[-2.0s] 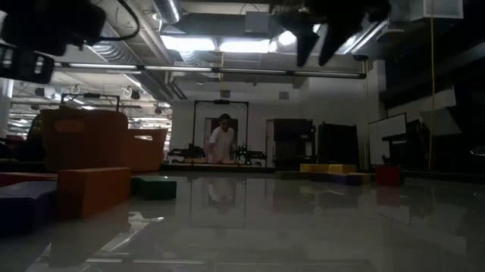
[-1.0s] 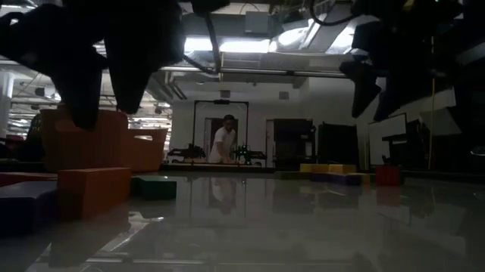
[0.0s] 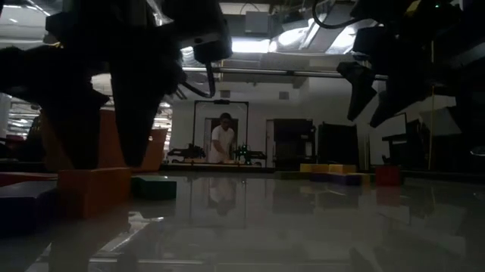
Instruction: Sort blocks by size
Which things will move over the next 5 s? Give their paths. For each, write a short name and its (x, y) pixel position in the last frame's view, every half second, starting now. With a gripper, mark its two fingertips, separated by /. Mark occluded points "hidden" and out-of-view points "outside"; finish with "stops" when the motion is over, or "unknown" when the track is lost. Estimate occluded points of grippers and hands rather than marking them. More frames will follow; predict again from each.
orange rectangular block: (94, 192) (99, 193) (123, 168) (195, 73) (146, 87) (131, 113) hidden hidden hidden hidden hidden
robot's left gripper: (94, 173)/(132, 165) (101, 192)/(136, 185) (135, 165)/(144, 163) (206, 71)/(210, 67) (142, 82)/(145, 82) (122, 102)/(129, 106) stops
robot's right gripper: (370, 119)/(349, 113) (369, 118)/(348, 112) (371, 119)/(350, 113) (385, 137)/(363, 133) (392, 152)/(375, 148) (386, 150)/(371, 146) (383, 149)/(372, 146) (383, 147)/(374, 145) (387, 159)/(379, 152) (382, 161)/(374, 155) (380, 155)/(372, 150)

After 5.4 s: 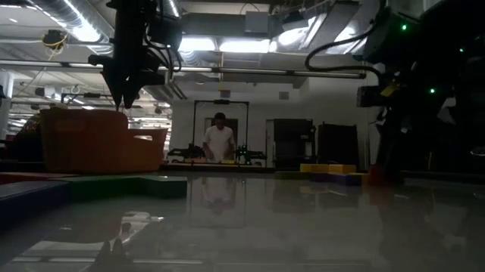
thick red block: (380, 175) (379, 175) (363, 164) (310, 109) (285, 58) (287, 66) (288, 72) (288, 71) (288, 70) (287, 69) (271, 64)
robot's left gripper: (119, 104)/(127, 108) (130, 105)/(138, 107) (162, 100)/(170, 100) (242, 49)/(251, 37) (268, 52)/(277, 37) (276, 64)/(287, 49) (274, 68)/(285, 54) (275, 68)/(285, 55) (272, 72)/(285, 55) (269, 78)/(287, 56) (285, 82)/(303, 59)
robot's right gripper: (384, 171)/(377, 164) (383, 180)/(376, 172) (375, 171)/(369, 166) (303, 102)/(299, 99) (281, 56)/(280, 52) (284, 65)/(282, 60) (286, 72)/(284, 66) (286, 69)/(283, 64) (286, 69)/(283, 64) (286, 68)/(283, 64) (283, 59)/(281, 55)

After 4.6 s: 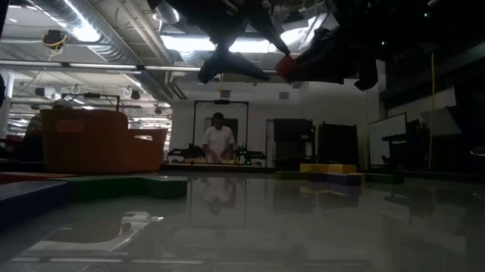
thick red block: (286, 69) (267, 63) (247, 58) (74, 41) hidden hidden hidden hidden hidden hidden hidden
robot's left gripper: (269, 77)/(287, 54) (285, 82)/(302, 60) (281, 72)/(290, 60) (66, 52)/(66, 33) outside outside outside (47, 68)/(46, 57) (107, 102)/(92, 99) (74, 150)/(53, 151) (69, 158)/(43, 159)
robot's right gripper: (285, 66)/(282, 62) (283, 60)/(281, 56) (284, 61)/(280, 55) (311, 97)/(297, 89) (327, 118)/(309, 109) stops

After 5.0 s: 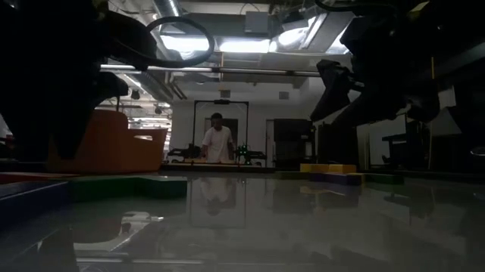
flat red block: (30, 179) (30, 179) (30, 179) (86, 130) (131, 90) hidden hidden hidden hidden hidden hidden
flat purple block: (338, 178) (338, 178) (338, 178) (338, 178) (338, 178) (338, 178) (338, 178) (338, 178) (335, 178) (321, 177) (313, 172)
robot's left gripper: (69, 158)/(43, 159) (69, 176)/(41, 181) (73, 187)/(61, 190) (112, 137)/(106, 138) (142, 83)/(144, 85) (133, 91)/(139, 96) (138, 93)/(147, 97) (141, 93)/(150, 97) stops
robot's right gripper: (329, 121)/(311, 111) (329, 121)/(311, 112) (329, 121)/(311, 112) (329, 121)/(311, 112) (318, 121)/(310, 115) (332, 136)/(326, 132) (335, 146)/(334, 145) (334, 166)/(340, 164) (332, 175)/(340, 173) (314, 165)/(321, 164) (310, 164)/(319, 161)

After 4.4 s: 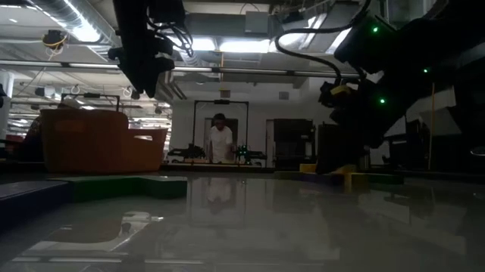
flat purple block: (323, 178) (314, 173) (306, 168) (289, 151) (235, 86) (221, 65) (221, 63) (197, 77) (166, 94) (147, 104) hidden
robot's left gripper: (142, 93)/(151, 97) (142, 93)/(151, 97) (143, 93)/(152, 97) (180, 88)/(188, 82) (206, 78)/(216, 66) (213, 70)/(224, 56) (218, 63)/(221, 58) (210, 71)/(212, 68) (171, 100)/(174, 100) (139, 103)/(141, 104) (135, 102)/(141, 107)
robot's right gripper: (317, 168)/(323, 167) (309, 157)/(317, 155) (313, 180)/(320, 177) (280, 151)/(283, 148) (231, 80)/(234, 75) (221, 59)/(224, 54) (219, 55)/(221, 50) (219, 58)/(222, 49) (266, 96)/(261, 86) (341, 139)/(331, 130) (373, 147)/(349, 141)

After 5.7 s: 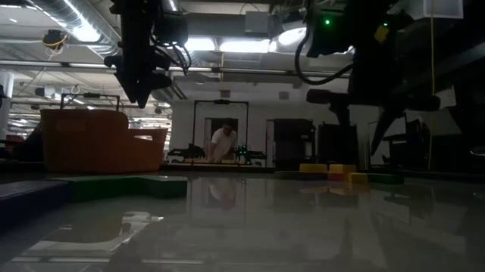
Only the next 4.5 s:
flat yellow block: (357, 178) (357, 178) (358, 178) (341, 171) (294, 142) (250, 104) (247, 100) (248, 103) stops
robot's left gripper: (134, 102)/(142, 107) (135, 102)/(142, 107) (136, 103)/(144, 107) (139, 104)/(147, 107) (174, 103)/(183, 101) (215, 78)/(226, 70) (235, 95)/(246, 88) (237, 98)/(246, 93) stops
robot's right gripper: (370, 149)/(347, 146) (371, 163)/(348, 159) (367, 174)/(345, 170) (364, 178)/(352, 176) (276, 136)/(268, 129) (247, 98)/(246, 91) (242, 93)/(242, 86) (242, 94)/(243, 88) stops

